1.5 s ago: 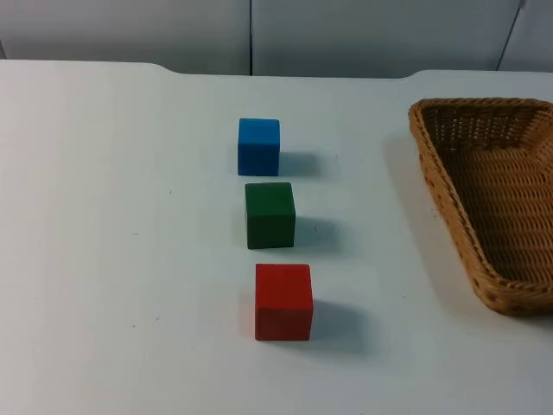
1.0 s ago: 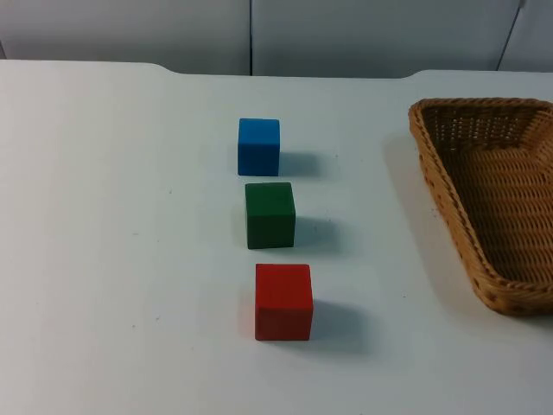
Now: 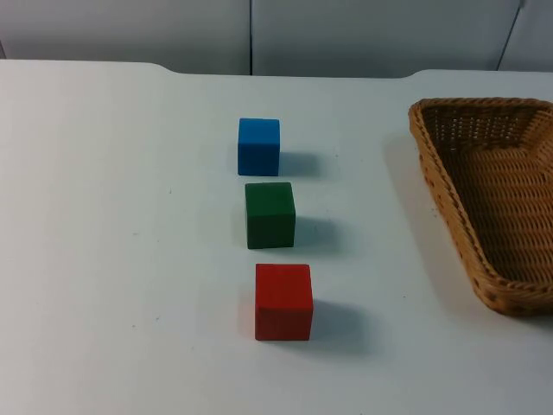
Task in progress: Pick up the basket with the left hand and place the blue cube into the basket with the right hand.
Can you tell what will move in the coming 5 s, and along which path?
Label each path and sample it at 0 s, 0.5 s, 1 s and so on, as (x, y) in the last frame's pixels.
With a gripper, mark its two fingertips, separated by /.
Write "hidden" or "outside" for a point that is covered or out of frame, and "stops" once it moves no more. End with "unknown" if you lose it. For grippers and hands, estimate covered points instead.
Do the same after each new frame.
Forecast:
robot's left gripper: outside outside outside outside (265, 22)/outside (363, 111)/(442, 95) (391, 161)/(469, 154) (399, 196)/(475, 189) (410, 214)/(487, 209) (450, 215)/(471, 213) (454, 211)/(465, 209)

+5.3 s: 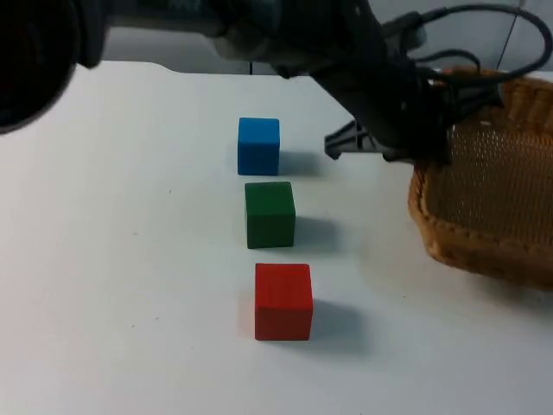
wicker basket: (520, 179) (473, 54) (328, 48) (108, 78) (52, 143) (30, 164) (24, 173) (27, 179) (30, 182) (31, 180) (32, 178)
robot's left gripper: (439, 153)/(450, 149) (392, 16)/(403, 11) (221, 7)/(233, 2) outside outside outside outside outside outside outside outside
robot's right gripper: outside outside outside outside outside outside outside outside (213, 62)/(288, 63) (216, 95)/(286, 99) (227, 121)/(292, 123)

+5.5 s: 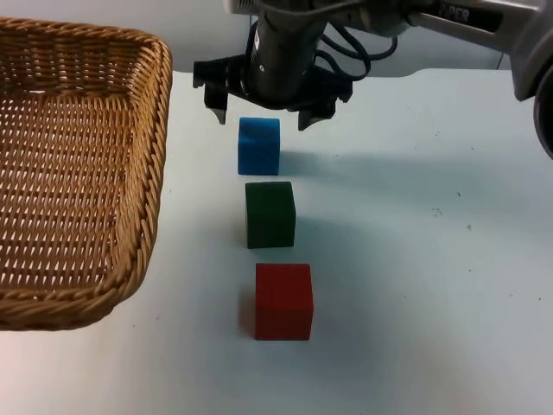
blue cube: (258, 147) (261, 146) (264, 147) (271, 59) hidden (47, 44) (51, 80) (57, 130) (58, 134) (51, 124) (60, 146)
robot's right gripper: (229, 122)/(290, 126) (235, 139)/(285, 141) (241, 139)/(278, 141) (252, 92)/(290, 91) outside outside (8, 100)/(59, 77) outside/(69, 91) outside outside outside

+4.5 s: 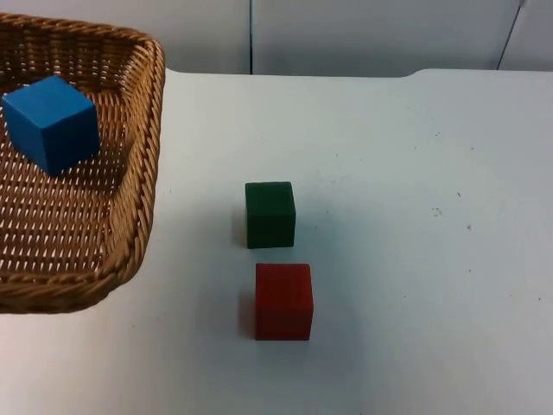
wicker basket: (29, 163) (31, 184) (34, 194) (41, 209) (49, 225) (54, 235) stops
blue cube: (51, 124) (60, 146) (67, 158) (75, 176) (83, 194) (86, 204) stops
robot's right gripper: outside outside outside (422, 16)/outside (543, 79)/outside (543, 77)/outside (544, 87)/outside (545, 77)/outside (546, 42)/outside (547, 32)/outside (545, 54)/outside

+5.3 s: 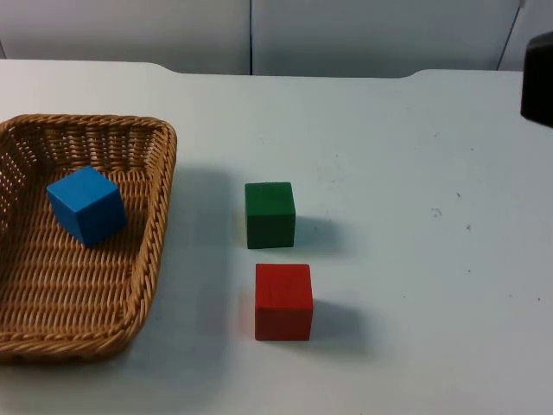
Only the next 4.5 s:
robot's right gripper: (545, 62)/outside (544, 103)/outside outside outside stops

